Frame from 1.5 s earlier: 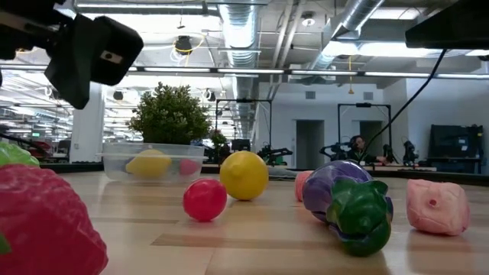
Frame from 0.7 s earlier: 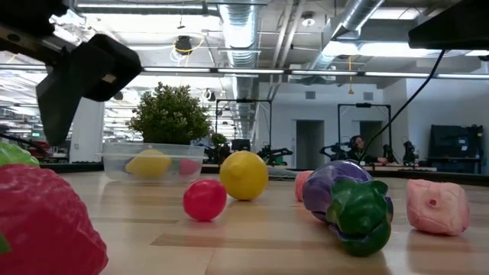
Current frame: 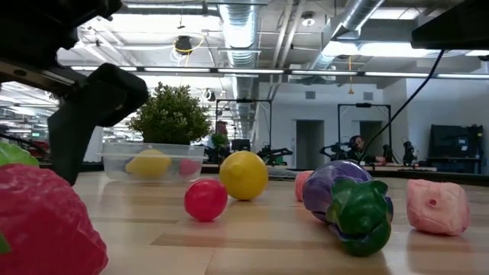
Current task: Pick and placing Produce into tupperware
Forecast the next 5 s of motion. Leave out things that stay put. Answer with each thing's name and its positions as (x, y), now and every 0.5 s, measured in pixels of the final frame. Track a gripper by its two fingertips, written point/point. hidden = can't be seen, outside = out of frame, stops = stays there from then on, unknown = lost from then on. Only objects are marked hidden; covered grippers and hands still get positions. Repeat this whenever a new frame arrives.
bumpy green round fruit: (5, 170) (12, 170) (19, 171) (34, 163) (81, 117) (125, 78) (149, 80) (156, 105) (145, 123) (136, 138) (132, 154)
robot's left gripper: (70, 187)/outside (62, 189)/outside (53, 192)/outside (69, 190)/outside (109, 168)/(28, 174) (154, 77)/(117, 79) (164, 88)/(145, 96) (165, 107)/(153, 116) (155, 120)/(143, 126) (143, 142)/(129, 148) (148, 141)/(133, 148)
robot's right gripper: (412, 36)/(411, 43) (412, 38)/(412, 45) (412, 38)/(412, 45) (413, 38)/(412, 46) (413, 38)/(412, 46) (414, 40)/(413, 47) (415, 42)/(413, 49) (416, 47)/(415, 54) (421, 45)/(418, 52) stops

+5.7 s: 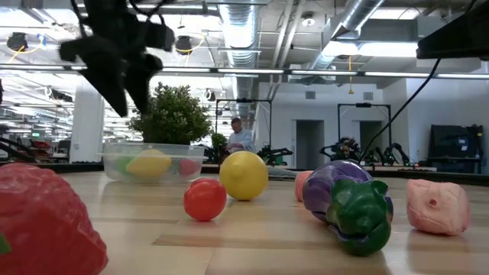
robot's left gripper: (144, 115)/(124, 118) (67, 74)/(14, 59) outside outside outside outside outside outside outside outside outside

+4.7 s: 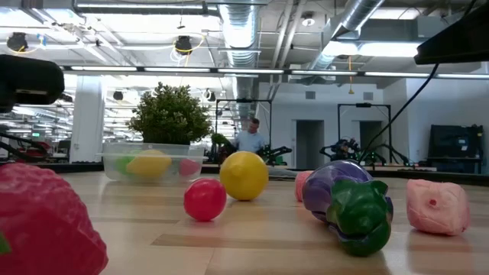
green star fruit: hidden hidden hidden hidden (16, 81) (62, 72) (103, 73) (130, 84) (151, 101) (165, 115) (173, 127)
robot's left gripper: outside outside outside outside (61, 94)/(1, 105) (96, 81)/(56, 95) (127, 75)/(99, 91) (146, 87)/(123, 100) (158, 104)/(139, 114) (170, 121)/(155, 129) (181, 130)/(168, 136)
robot's right gripper: (419, 51)/(416, 59) (419, 51)/(416, 58) (419, 51)/(416, 58) (419, 53)/(417, 60) (419, 53)/(417, 60) (419, 53)/(417, 60) (420, 53)/(417, 60) (420, 54)/(417, 61) (431, 49)/(425, 58) (434, 55)/(427, 63) (436, 57)/(428, 66)

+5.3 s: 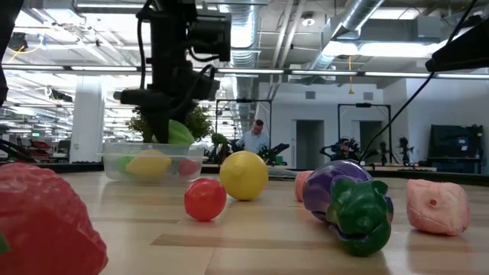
green star fruit: (173, 135) (167, 142) (168, 145) (170, 163) stops
robot's left gripper: (177, 141)/(164, 147) (169, 148)/(153, 154) (167, 151)/(154, 156) (162, 150)/(148, 155) (177, 117)/(166, 118) (174, 80)/(152, 77) outside outside (104, 46)/(86, 62) (145, 91)/(132, 111) (177, 97)/(161, 118)
robot's right gripper: (436, 58)/(428, 66) (436, 58)/(428, 66) (436, 58)/(428, 66) (436, 58)/(428, 66) (436, 58)/(428, 66) (439, 63)/(430, 70) (433, 56)/(426, 62) (394, 72)/(397, 71) (400, 95)/(398, 88) (396, 83)/(392, 79) (431, 108)/(421, 104)

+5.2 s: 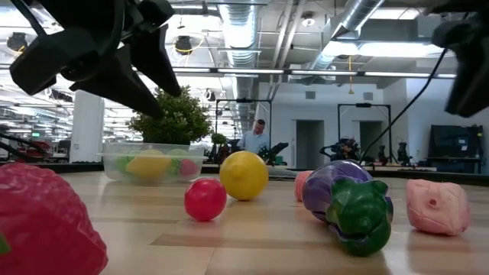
robot's left gripper: (180, 95)/(164, 116) (175, 109)/(163, 132) (179, 101)/(171, 123) (180, 99)/(172, 121) (182, 98)/(174, 120) (182, 98)/(174, 120) (182, 97)/(175, 119) (182, 97)/(175, 119) (183, 83)/(179, 106) (161, 42)/(165, 65) (134, 37)/(138, 55)
robot's right gripper: (465, 114)/(451, 110) outside outside outside outside outside outside outside outside outside (420, 123)/(419, 115)

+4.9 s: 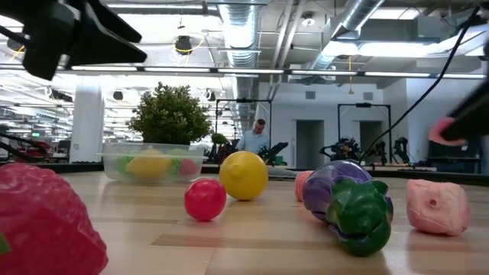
small pink fruit: (448, 131) (381, 99) (336, 89) (292, 80) (239, 74) (203, 71) (187, 77) (167, 111) (163, 122) hidden hidden
robot's left gripper: (141, 39)/(145, 58) (121, 39)/(124, 53) (106, 42)/(107, 54) (83, 41)/(80, 51) (70, 57)/(67, 67) (57, 62)/(52, 71) (51, 63)/(45, 72) (50, 64)/(45, 73) (46, 66)/(40, 75) (46, 66)/(40, 75) (51, 58)/(45, 65)
robot's right gripper: (443, 134)/(440, 126) (376, 100)/(377, 91) (333, 74)/(338, 64) (287, 79)/(294, 69) (229, 76)/(236, 68) (192, 75)/(198, 71) (182, 73)/(187, 71) (158, 115)/(164, 111) (158, 126)/(164, 124) (157, 129)/(165, 127) (152, 125)/(160, 120)

